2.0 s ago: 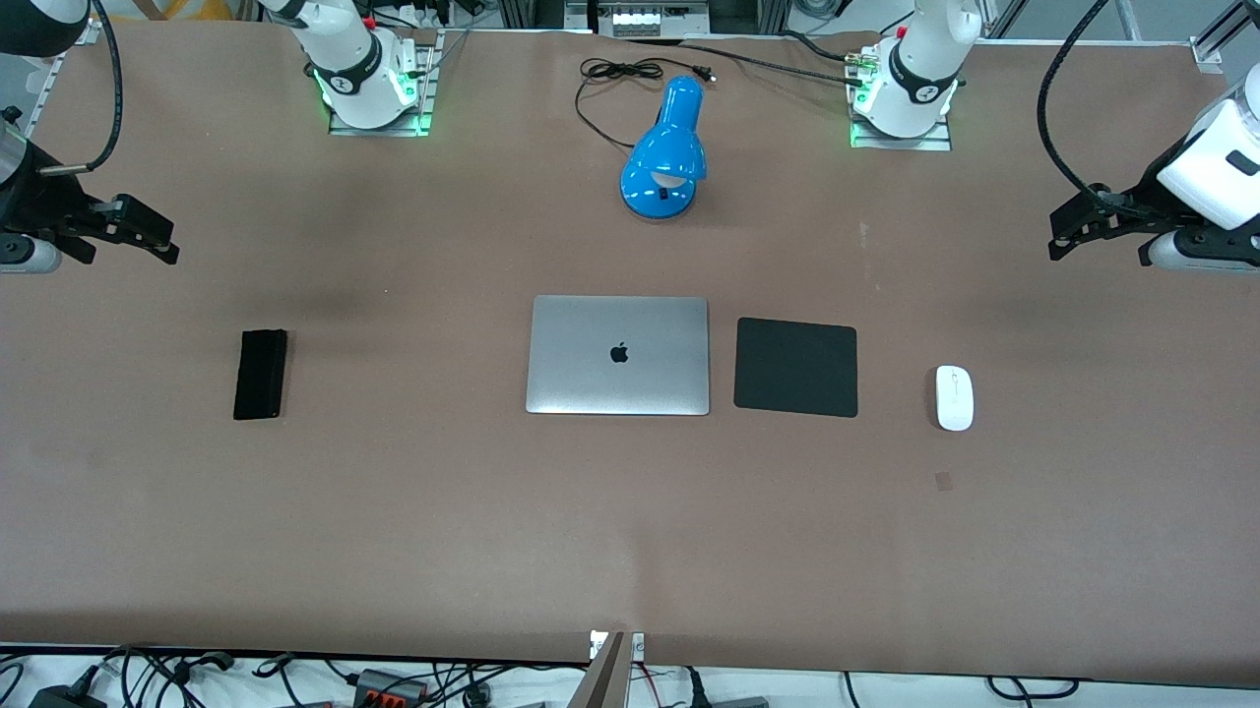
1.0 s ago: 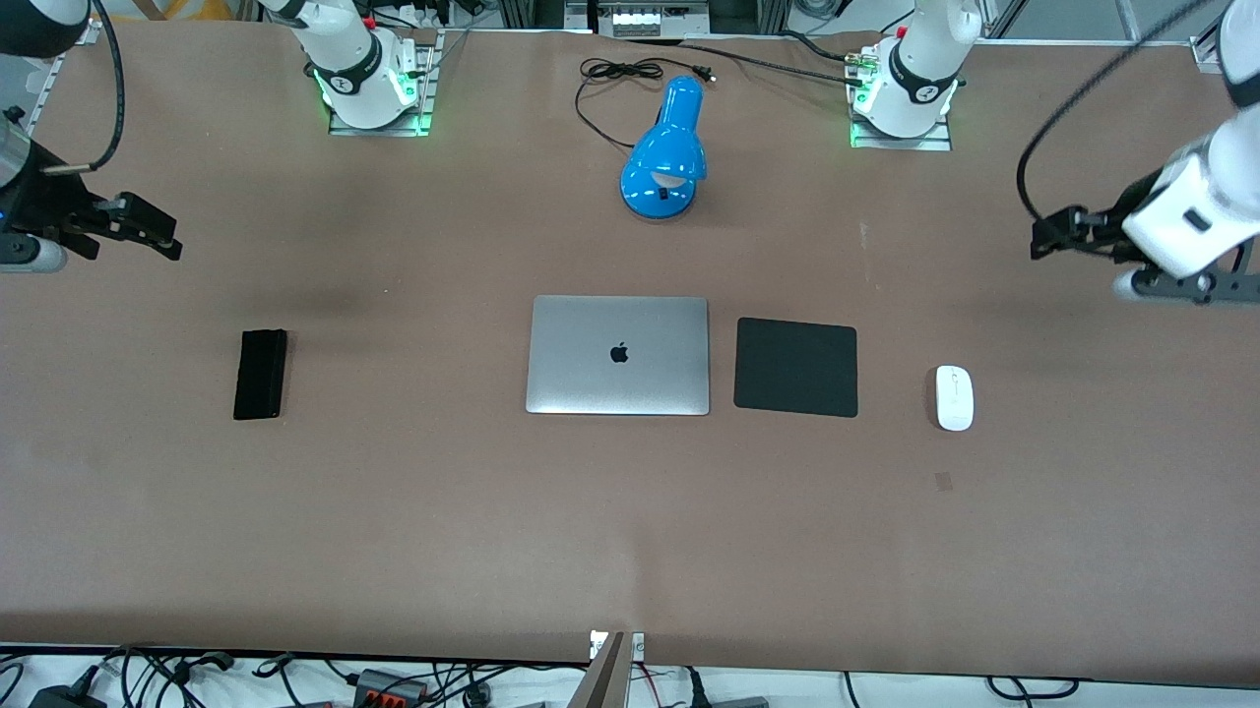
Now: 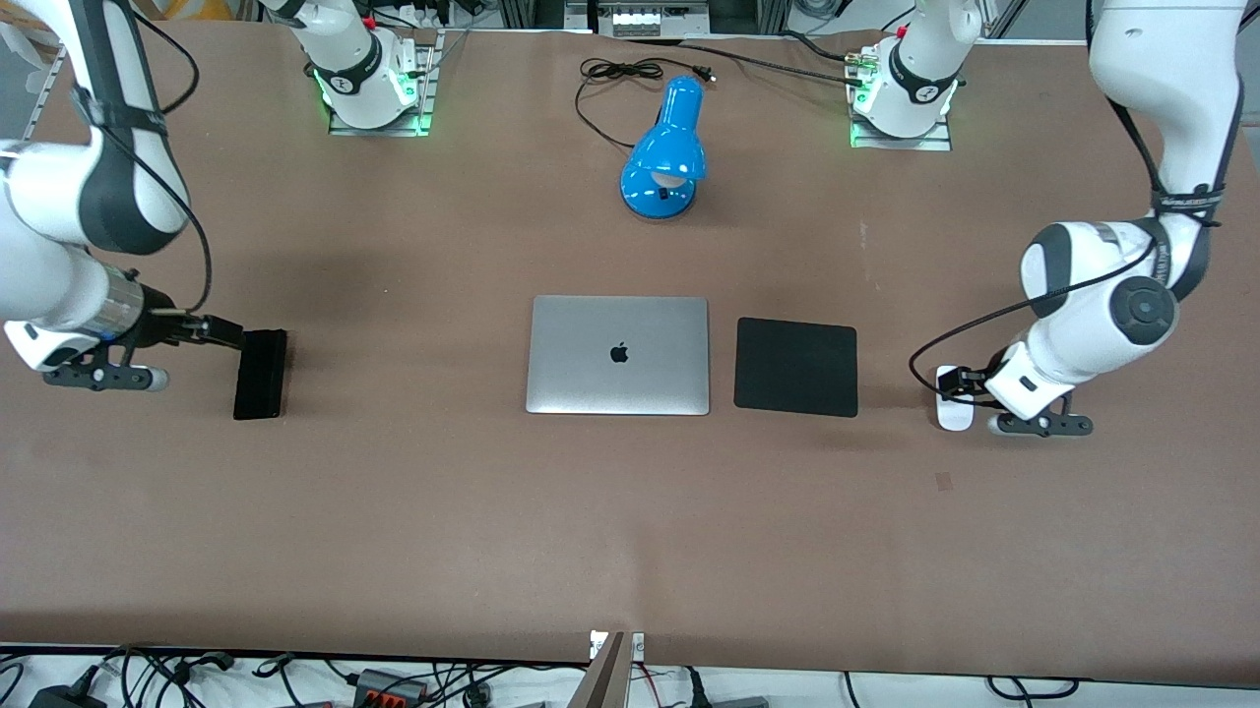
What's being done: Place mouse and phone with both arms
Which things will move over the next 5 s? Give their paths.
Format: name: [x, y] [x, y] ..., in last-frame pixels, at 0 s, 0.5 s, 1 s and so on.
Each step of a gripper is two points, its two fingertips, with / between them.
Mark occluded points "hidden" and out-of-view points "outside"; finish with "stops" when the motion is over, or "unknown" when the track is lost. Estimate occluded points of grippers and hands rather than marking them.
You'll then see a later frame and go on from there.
black phone: [260, 374] [260, 374] [260, 374] [260, 374] [260, 374] [260, 374] [263, 376] [268, 380] [349, 375] [438, 364] [485, 359]
white computer mouse: [953, 397] [953, 397] [953, 397] [953, 397] hidden hidden hidden [809, 374] stops
robot's left gripper: [944, 395]/[998, 397] [930, 399]/[982, 404] [925, 394]/[976, 399] [928, 397]/[966, 401] [944, 402]/[978, 407] [912, 393]/[951, 399] [804, 364]/[842, 366] [791, 374]/[825, 376] [783, 373]/[816, 375] [776, 376]/[821, 377] [826, 374]/[885, 375]
robot's right gripper: [181, 340]/[240, 344] [210, 359]/[263, 363] [232, 363]/[283, 366] [225, 366]/[276, 369] [226, 367]/[277, 370] [236, 366]/[283, 372] [240, 368]/[281, 373] [242, 377]/[284, 380] [328, 375]/[371, 376] [418, 359]/[461, 360] [467, 355]/[508, 359]

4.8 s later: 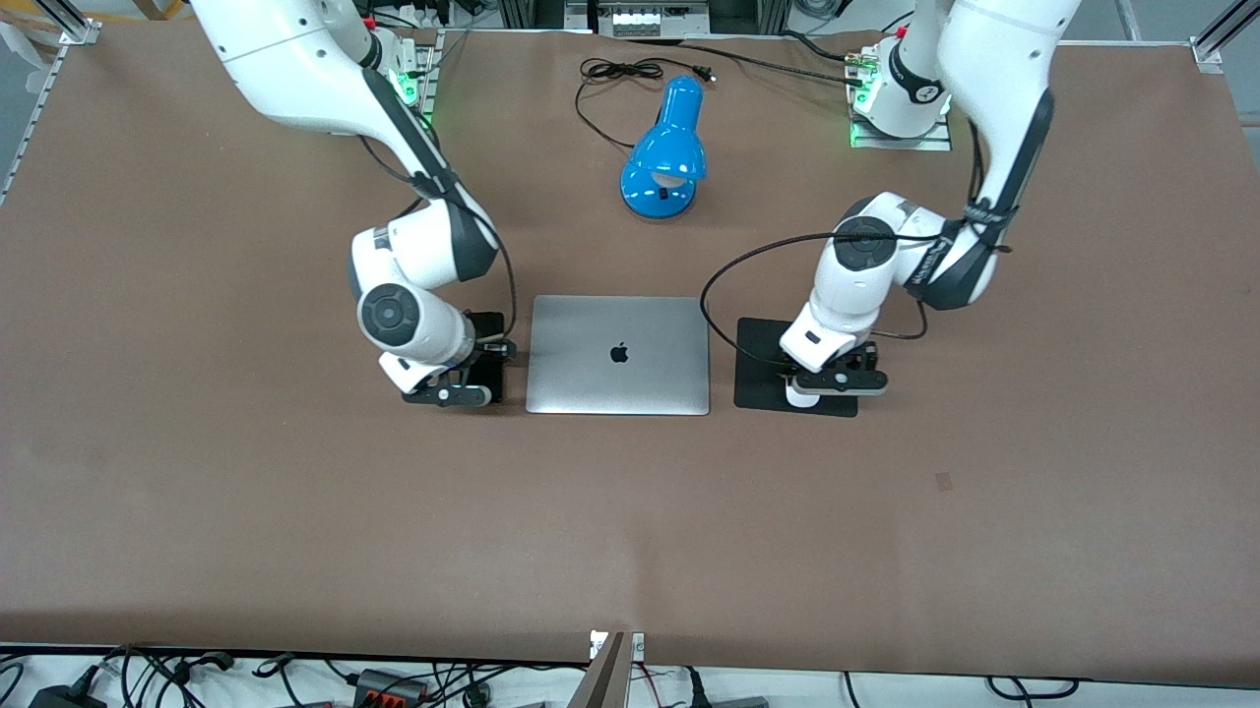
robot's left gripper: [792, 381]/[846, 381] [866, 357]/[932, 363] [951, 313]/[1025, 317] [1032, 298]/[1110, 295] [1050, 267]/[1127, 265] [1042, 244]/[1119, 245] stops
robot's right gripper: [461, 354]/[502, 356] [467, 355]/[507, 359] [472, 355]/[513, 359] [472, 356]/[512, 359] [464, 366]/[514, 371] [382, 377]/[441, 386] [233, 370]/[305, 371] [81, 351]/[160, 353] [79, 323]/[159, 323] [108, 282]/[184, 282] [106, 267]/[182, 267]

